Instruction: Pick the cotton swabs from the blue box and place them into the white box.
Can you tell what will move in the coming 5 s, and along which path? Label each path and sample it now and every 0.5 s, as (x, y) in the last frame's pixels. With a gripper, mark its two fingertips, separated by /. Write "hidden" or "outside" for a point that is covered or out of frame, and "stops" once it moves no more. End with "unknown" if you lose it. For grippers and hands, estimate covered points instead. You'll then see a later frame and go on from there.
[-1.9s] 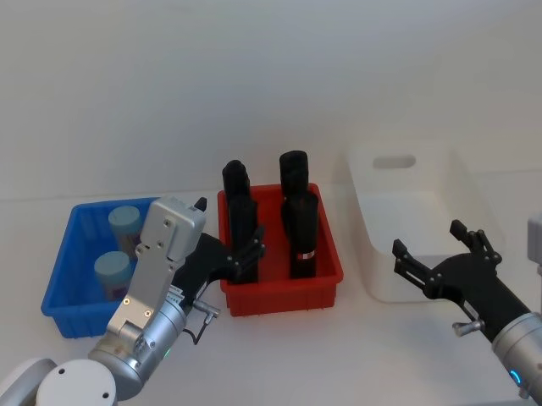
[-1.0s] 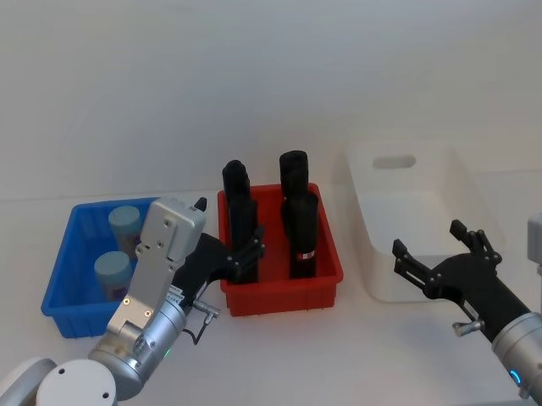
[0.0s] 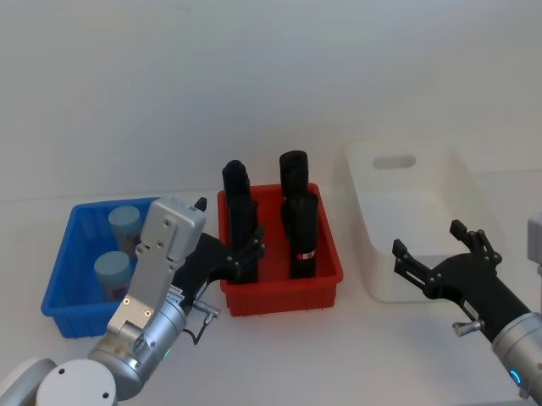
cotton swab jar with light blue lid: (114, 276) (114, 276) (114, 276) hidden (114, 276) (114, 276) (114, 276) (116, 274) (119, 269) (126, 253) (146, 231)
robot's left gripper: (203, 205)/(258, 231) (198, 206)/(253, 231) (170, 219)/(223, 237) (127, 235)/(179, 246) (93, 251)/(144, 260) (81, 260)/(131, 268) (83, 260)/(131, 267) (89, 261)/(133, 267) (100, 259)/(131, 265) (107, 231)/(139, 239) (126, 204)/(159, 216)

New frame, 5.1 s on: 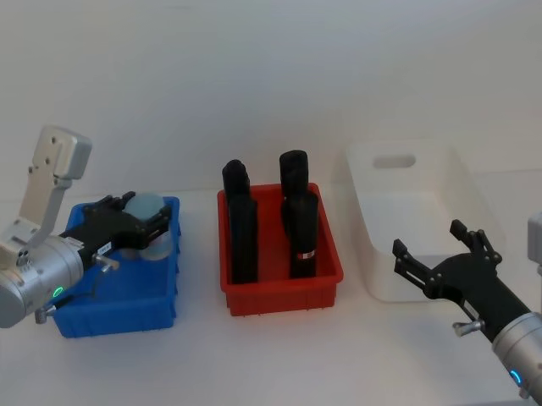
cotton swab jar with light blue lid: (150, 227) (186, 218) (205, 220) (209, 220) (212, 221) (213, 221) (213, 221) (212, 219) (211, 217) (233, 211) (270, 201)
robot's left gripper: (133, 201)/(165, 214) (171, 191)/(201, 208) (191, 189)/(220, 208) (198, 189)/(226, 209) (200, 189)/(227, 209) (200, 189)/(228, 209) (200, 189)/(228, 209) (200, 189)/(228, 209) (195, 186)/(232, 212) stops
robot's right gripper: (397, 245)/(452, 226) (397, 245)/(452, 226) (388, 248)/(442, 226) (343, 261)/(394, 228) (283, 276)/(326, 234) (237, 271)/(276, 227) (206, 263)/(244, 219) (193, 249)/(222, 216) (191, 239)/(215, 213) (199, 231)/(224, 206) (240, 217)/(269, 196)

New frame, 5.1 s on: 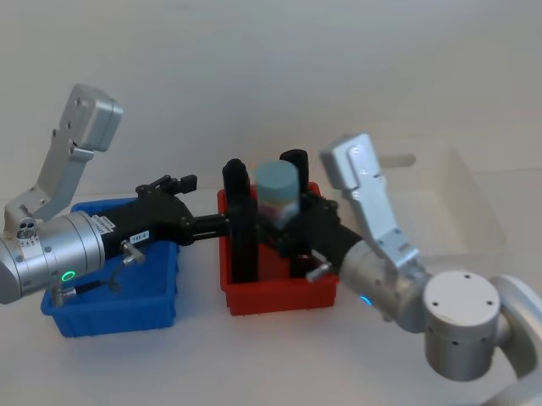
cotton swab jar with light blue lid: (278, 199) (362, 191) (412, 186) (421, 219) (431, 251) (437, 271) (438, 271) (439, 271) (439, 271) (439, 271) hidden
robot's left gripper: (193, 185)/(234, 214) (193, 185)/(234, 214) (193, 185)/(234, 214) (193, 185)/(234, 214) (193, 185)/(234, 214) (193, 185)/(234, 214) (193, 185)/(234, 214) (194, 187)/(236, 217) (197, 194)/(244, 223) (200, 200)/(251, 228) (203, 206)/(257, 231)
robot's right gripper: (258, 214)/(288, 194) (337, 204)/(369, 190) (389, 196)/(421, 185) (395, 207)/(426, 197) (387, 217)/(427, 203) (388, 205)/(435, 189) (403, 172)/(455, 156) (406, 173)/(459, 157) (404, 202)/(458, 185) (399, 232)/(454, 213) (396, 245)/(451, 226)

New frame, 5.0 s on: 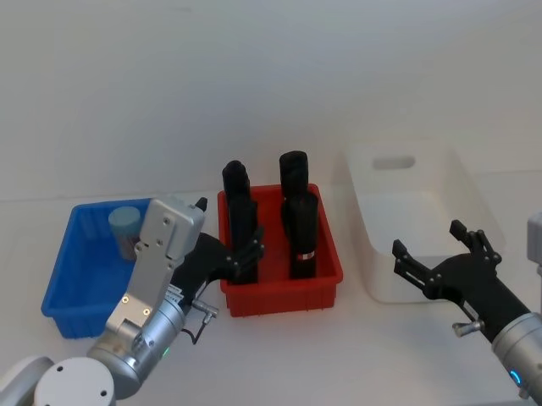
black roll with red label: (302, 235) (302, 235) (302, 235) (302, 235) (302, 235) (302, 235) (301, 234) (307, 215) (322, 185) (362, 171) (400, 179)
robot's right gripper: (396, 245)/(451, 226) (396, 245)/(451, 225) (387, 242)/(439, 221) (354, 232)/(401, 208) (315, 225)/(355, 197) (287, 224)/(323, 195) (284, 217)/(306, 199) (286, 198)/(304, 183) (308, 158)/(329, 144) (351, 139)/(376, 128) (395, 149)/(421, 140)

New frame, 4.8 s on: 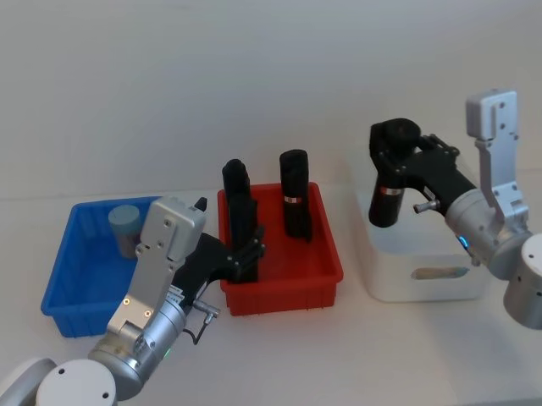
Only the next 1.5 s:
black roll with red label: (391, 173) (412, 189) (395, 217) (375, 228)
robot's right gripper: (382, 143)/(408, 134) (402, 159)/(429, 151) (390, 171)/(434, 157) (386, 172)/(435, 156)

